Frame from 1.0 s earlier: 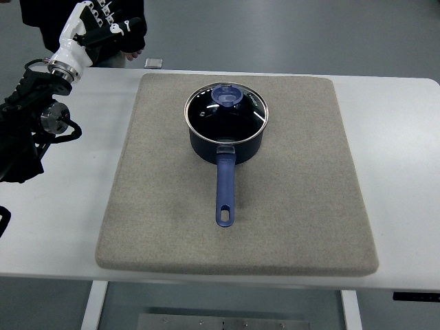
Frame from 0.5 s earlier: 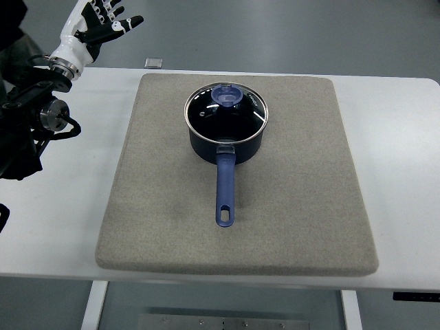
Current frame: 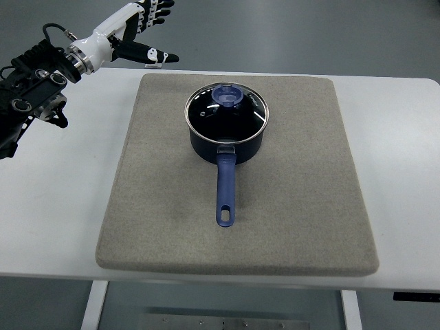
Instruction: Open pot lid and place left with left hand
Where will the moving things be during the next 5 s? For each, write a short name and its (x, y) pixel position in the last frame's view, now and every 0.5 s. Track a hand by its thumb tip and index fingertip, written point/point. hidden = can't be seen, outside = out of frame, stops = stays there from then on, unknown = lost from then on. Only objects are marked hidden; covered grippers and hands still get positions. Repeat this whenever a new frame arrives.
glass lid with blue knob: (226, 112) (226, 112) (226, 112) (226, 112) (227, 111) (224, 109) (204, 97) (145, 96) (149, 116) (150, 121) (150, 121)
left robot hand: (178, 59)/(170, 0) (192, 90)/(230, 32) (206, 105)/(254, 69) (211, 109)/(260, 76) (209, 113)/(248, 88) (211, 106)/(241, 88) (192, 93)/(220, 76) (136, 93)/(157, 74) (139, 109)/(168, 65) (138, 84)/(142, 36) (135, 49)/(107, 3)

